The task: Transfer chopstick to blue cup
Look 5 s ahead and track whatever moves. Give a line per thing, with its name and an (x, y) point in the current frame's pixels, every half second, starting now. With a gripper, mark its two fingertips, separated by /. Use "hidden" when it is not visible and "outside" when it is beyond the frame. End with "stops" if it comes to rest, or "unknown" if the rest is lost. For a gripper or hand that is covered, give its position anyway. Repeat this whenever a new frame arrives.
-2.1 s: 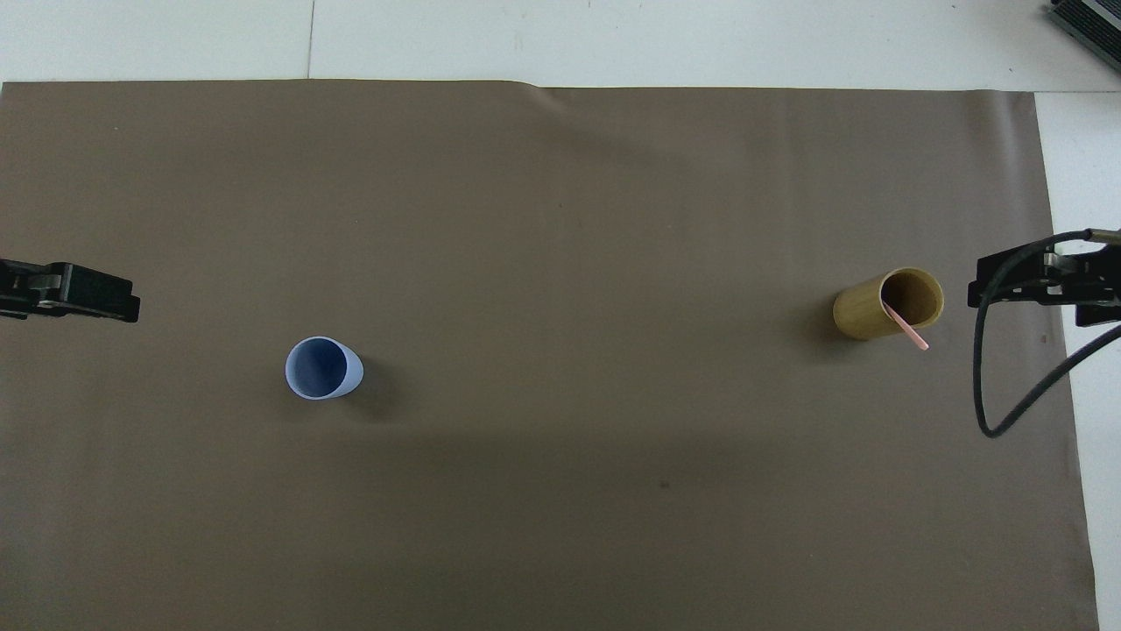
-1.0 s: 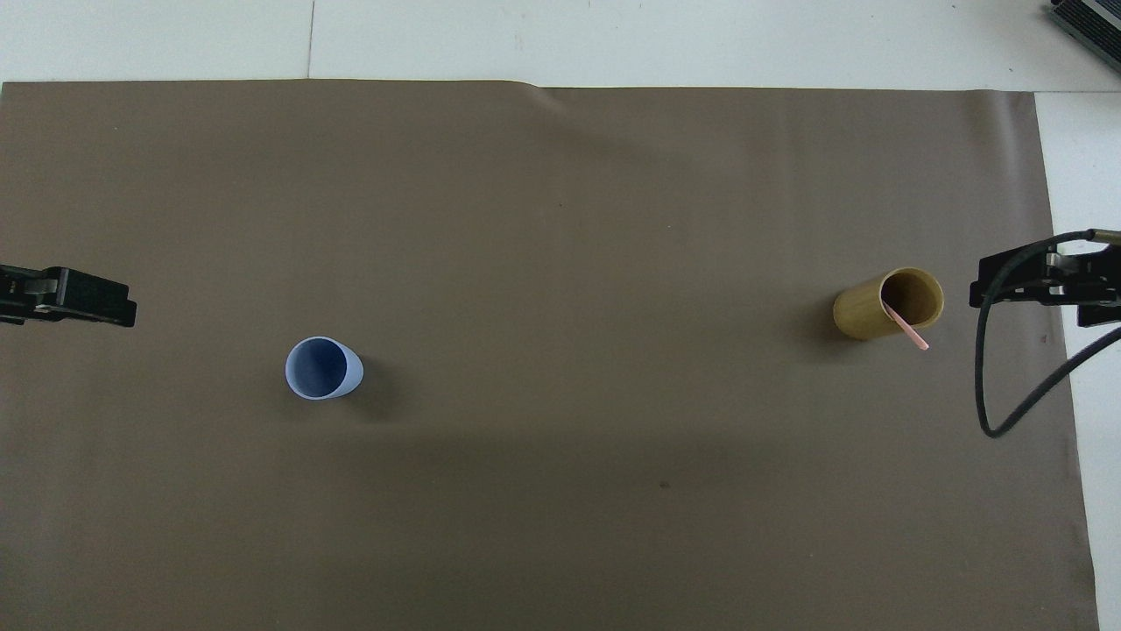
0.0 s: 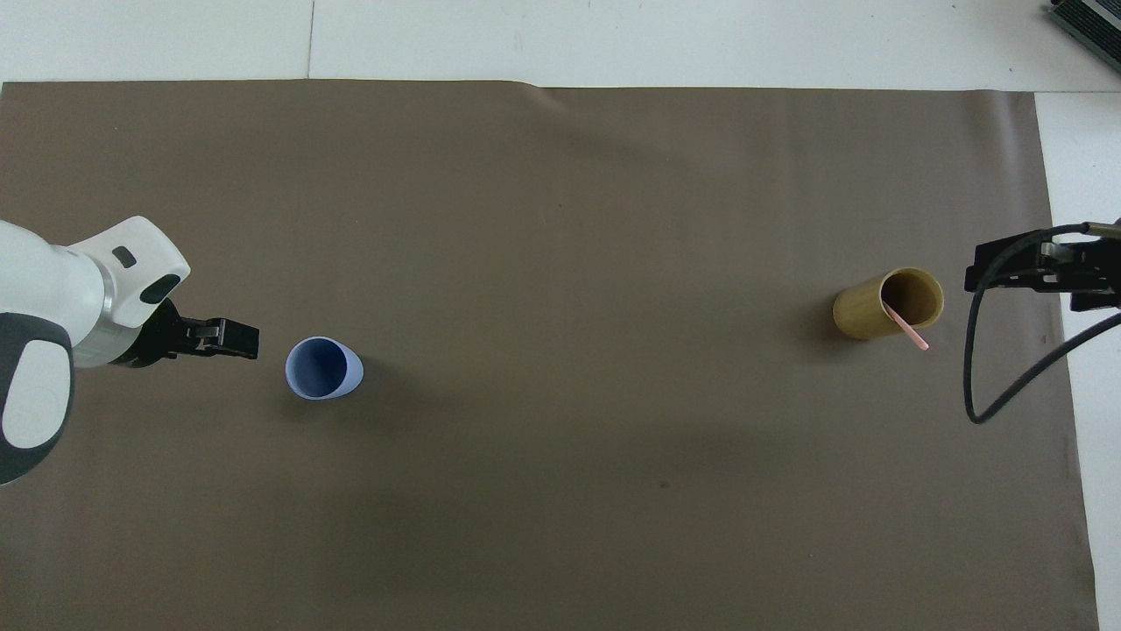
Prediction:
blue cup: (324, 368) (324, 368) (324, 368) (323, 364) (314, 330) (392, 304) (513, 302) (582, 320) (601, 328) (605, 333) (608, 340)
robot's left gripper: (251, 347)/(176, 348) (303, 362)/(235, 363) (325, 370)/(260, 372) (311, 364)/(279, 363) (290, 328)/(287, 328) (334, 270)/(330, 271) (502, 308)/(499, 308) (562, 328)/(559, 329) (575, 331)/(571, 332) (577, 338)/(574, 339) (596, 331)/(556, 343)
robot's right gripper: (1076, 297)/(974, 280) (1073, 311)/(972, 295) (1071, 314)/(970, 297) (1070, 314)/(968, 297) (1068, 314)/(967, 298) (1082, 311)/(977, 296) (1063, 311)/(958, 301) (1041, 341)/(940, 335) (995, 348)/(904, 347) (955, 339)/(885, 345) (939, 327)/(888, 334)

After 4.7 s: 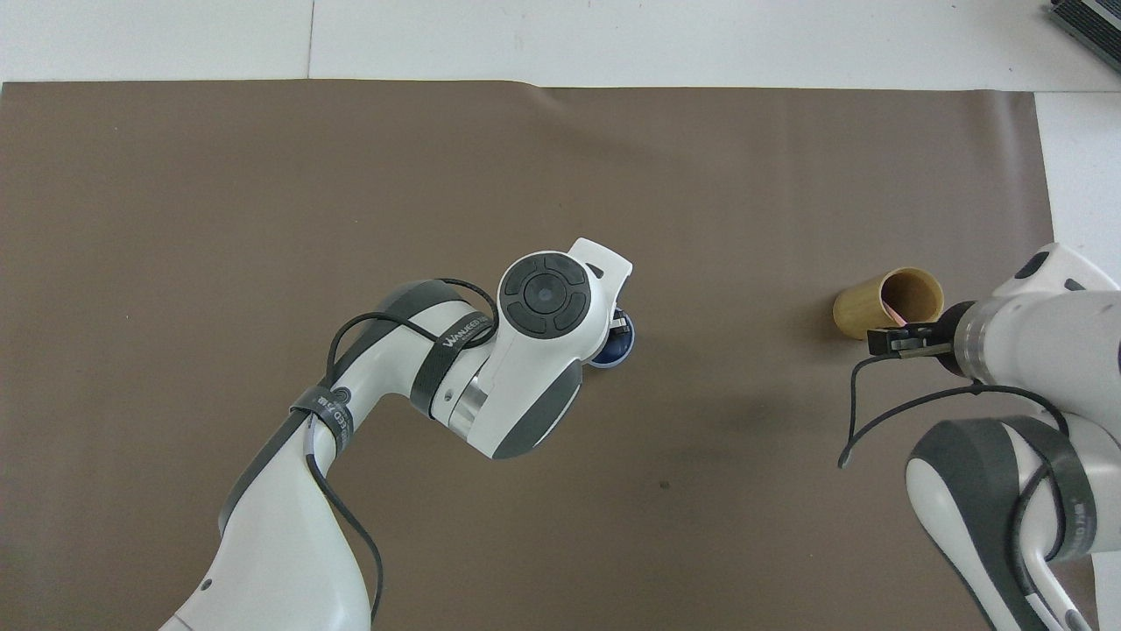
pink chopstick: (900, 323) (899, 321) (900, 321) (905, 320) (942, 323) (963, 340) (890, 367) (751, 387) (671, 392) (643, 385) (630, 372)
robot's left gripper: (585, 339)/(573, 343) (578, 310)/(514, 330) (399, 276)/(321, 292) (207, 298)/(119, 303) (105, 309)/(2, 310) (89, 313)/outside (85, 311)/outside stops
robot's right gripper: (950, 329)/(882, 337) (937, 327)/(890, 334) (928, 333)/(908, 337) (927, 330)/(919, 331) (974, 339)/(966, 341) (1019, 344)/(1010, 345) (947, 369)/(938, 369) (761, 403)/(754, 399) (679, 396)/(672, 392) (667, 406)/(660, 403) (646, 383)/(639, 381)

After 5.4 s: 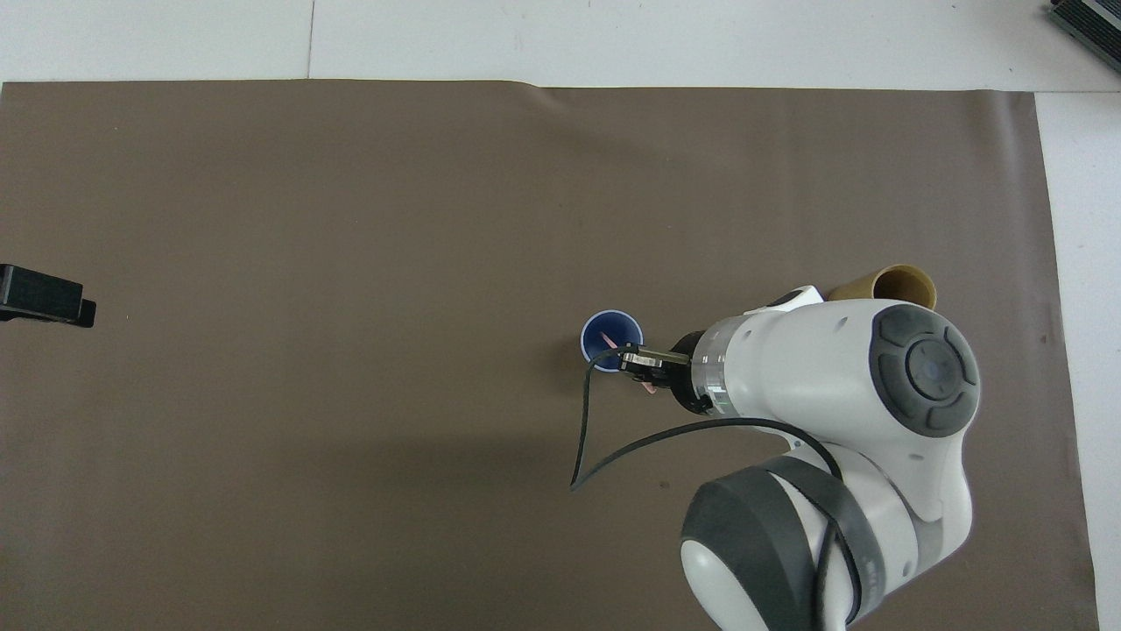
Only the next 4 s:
robot's right gripper: (645, 377)/(639, 375) (657, 379)/(628, 372) (749, 326)/(685, 314) (823, 357)/(735, 347) (822, 359)/(731, 352) (930, 302)/(831, 293) (1009, 272)/(908, 257) (1030, 320)/(929, 308) (1028, 324)/(928, 311)

